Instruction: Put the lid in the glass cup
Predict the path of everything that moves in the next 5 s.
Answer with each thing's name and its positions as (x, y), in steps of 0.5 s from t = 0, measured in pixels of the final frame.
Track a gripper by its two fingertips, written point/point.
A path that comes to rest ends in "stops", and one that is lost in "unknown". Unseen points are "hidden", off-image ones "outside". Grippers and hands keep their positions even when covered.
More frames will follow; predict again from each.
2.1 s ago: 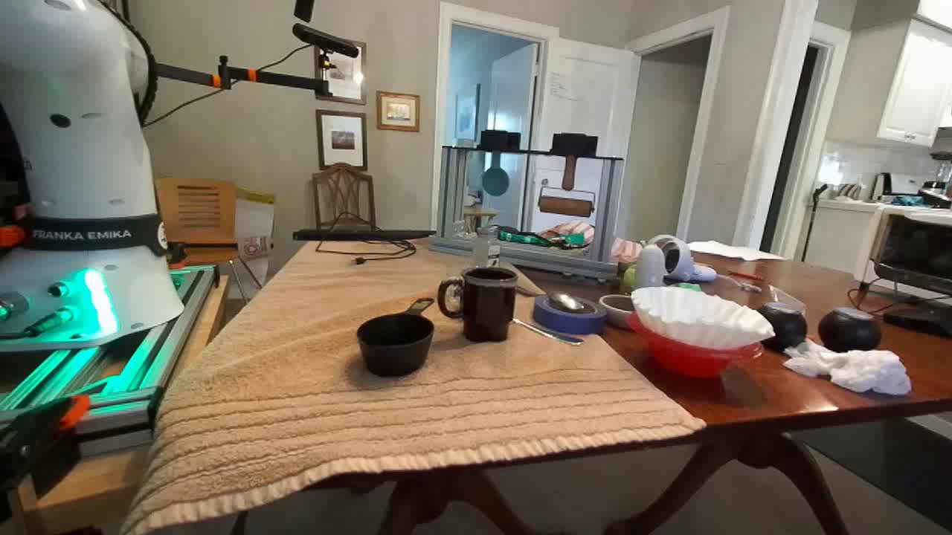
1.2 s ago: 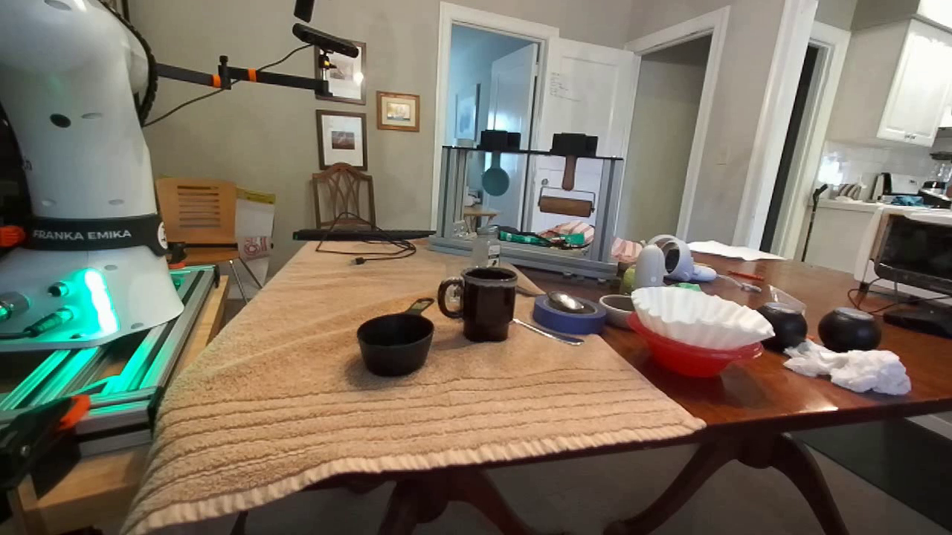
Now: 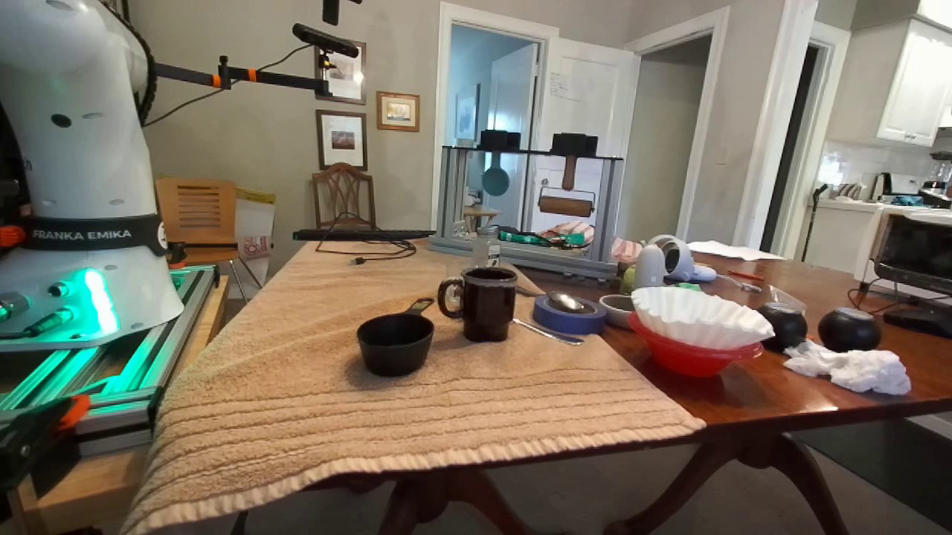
gripper: (355, 2)/(333, 23) (424, 23)/(397, 45) (444, 63)/(422, 82) (439, 82)/(421, 98) (442, 96)/(424, 111) (472, 169)/(451, 171) (489, 198)/(467, 194) (489, 203)/(466, 198) (486, 210)/(460, 204) (480, 217)/(455, 209) (481, 221)/(458, 214)

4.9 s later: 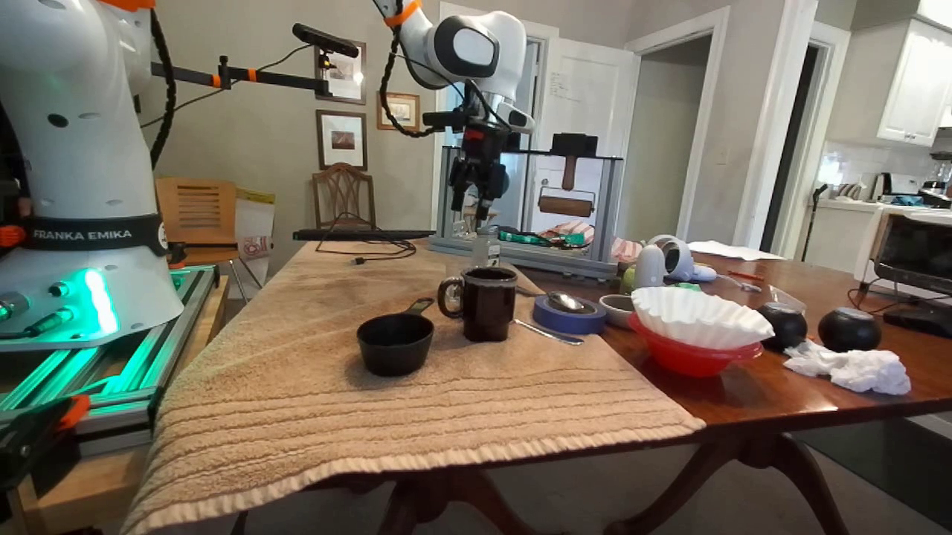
small bottle lid: (486, 230) (486, 230) (486, 230) (486, 230) (486, 230) (486, 230) (486, 229) (477, 216) (482, 214) (481, 227) (467, 226)
gripper: (480, 220)/(457, 212) (485, 225)/(464, 218) (490, 232)/(470, 225) (491, 235)/(473, 228) (489, 236)/(477, 232) (492, 234)/(480, 231) (491, 234)/(480, 231) (480, 220)/(470, 218) (485, 219)/(478, 217) (479, 233)/(480, 229) (467, 229)/(468, 226)

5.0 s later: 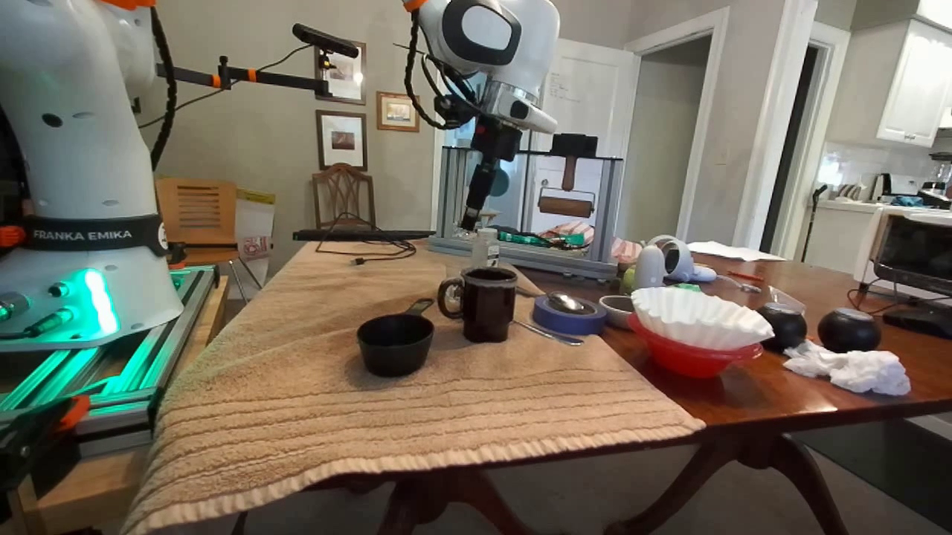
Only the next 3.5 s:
small bottle lid: (467, 226) (462, 240) (452, 256) (456, 260) (458, 260) (458, 260) (457, 261) (454, 283)
gripper: (467, 229)/(468, 226) (462, 244)/(461, 239) (450, 259)/(450, 253) (455, 264)/(456, 257) (458, 263)/(460, 257) (458, 264)/(460, 258) (457, 265)/(459, 259) (456, 261)/(461, 251)

